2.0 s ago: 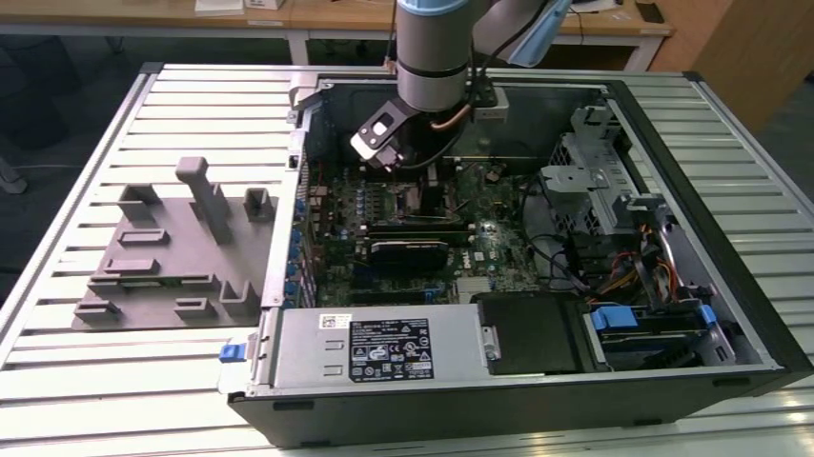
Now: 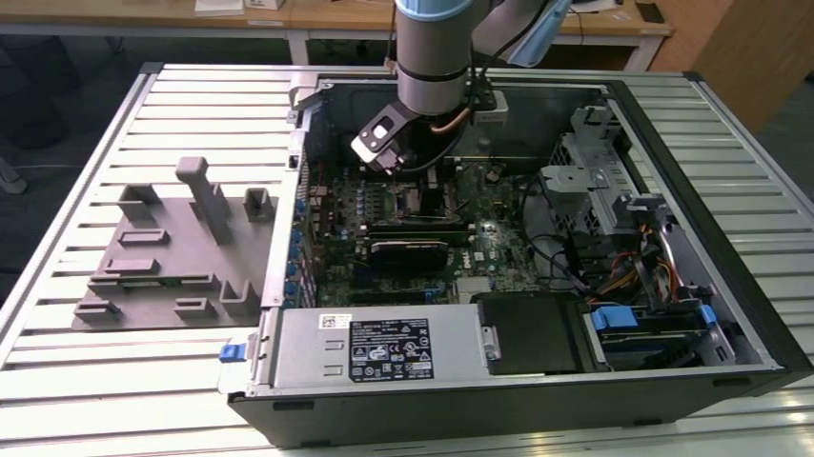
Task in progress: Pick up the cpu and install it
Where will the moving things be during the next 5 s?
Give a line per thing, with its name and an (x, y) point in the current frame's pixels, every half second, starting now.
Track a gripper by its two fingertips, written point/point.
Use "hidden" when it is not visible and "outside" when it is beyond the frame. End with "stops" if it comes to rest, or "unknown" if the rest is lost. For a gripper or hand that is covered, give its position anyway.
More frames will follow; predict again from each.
gripper: (427, 215)/(425, 193) (427, 215)/(425, 193) (427, 217)/(424, 190) (427, 216)/(424, 190) (428, 213)/(425, 187) (428, 208)/(426, 182) (429, 202)/(427, 176) (431, 196)/(428, 169) stops

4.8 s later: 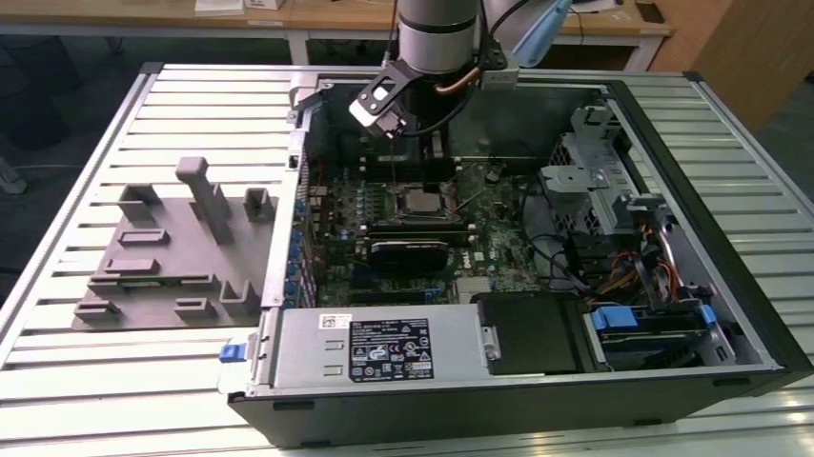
gripper: (431, 193)/(428, 167) (431, 189)/(429, 172) (430, 185)/(429, 177) (430, 181)/(430, 181) (430, 181)/(430, 181) (430, 181)/(430, 181) (431, 181)/(431, 181) (435, 181)/(435, 181) (436, 179)/(436, 178) (437, 176)/(437, 176) (443, 176)/(443, 176)

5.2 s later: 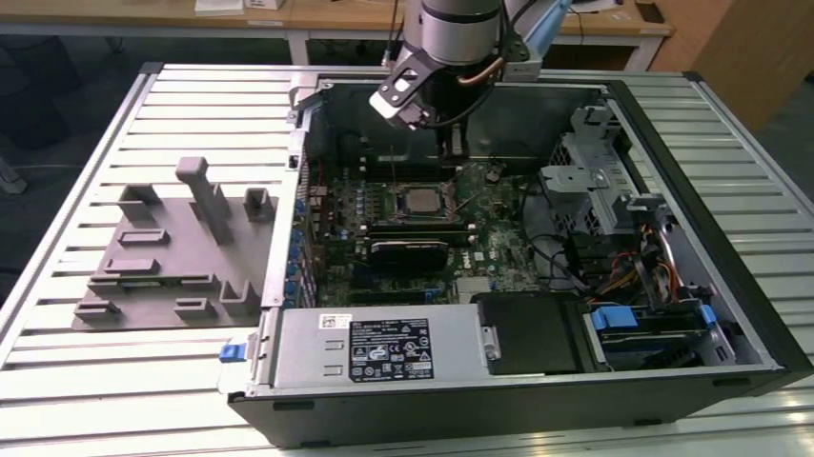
gripper: (446, 176)/(446, 176) (452, 176)/(451, 175) (453, 173)/(452, 173) (458, 173)/(458, 172) (469, 172)/(469, 172) (479, 172)/(479, 172) (487, 172)/(487, 172) (493, 172)/(493, 172) (494, 175)/(494, 174) (493, 179)/(493, 179) (493, 181)/(492, 181)

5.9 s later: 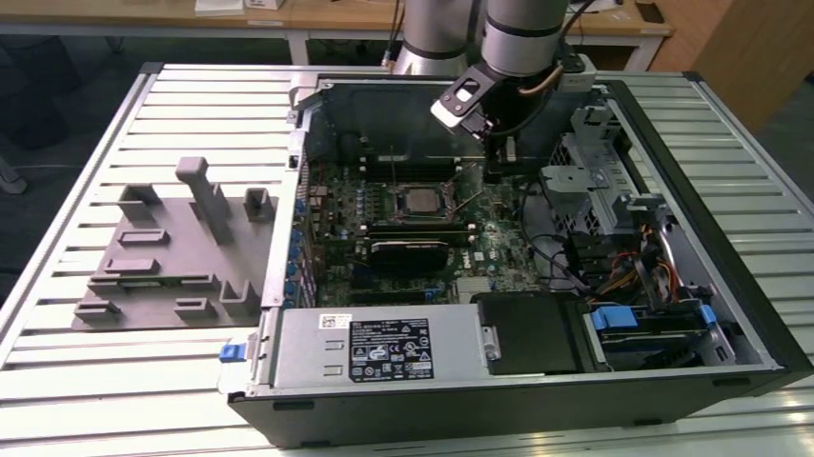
metal CPU socket retention frame: (466, 187) (463, 185) (460, 184) (456, 182) (452, 181) (445, 185) (438, 190) (430, 195) (422, 201) stops
gripper: (490, 181)/(490, 181) (486, 181)/(486, 181) (480, 181)/(480, 181) (473, 181)/(473, 181) (466, 182)/(466, 181) (461, 182)/(461, 181) (458, 182)/(458, 181) stops

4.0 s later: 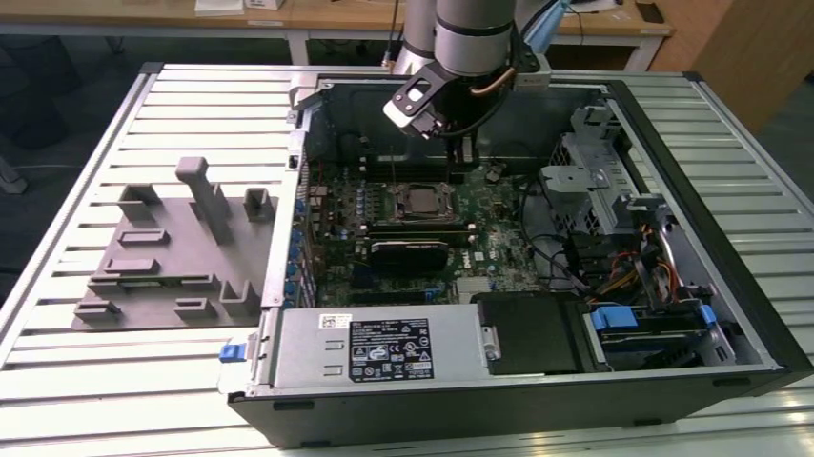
gripper: (455, 182)/(455, 181) (452, 182)/(452, 182) (452, 182)/(452, 182) (449, 183)/(448, 182) (439, 183)/(439, 183) (432, 183)/(432, 183) (423, 183)/(423, 183) (415, 184)/(415, 183) (409, 184)/(409, 183) stops

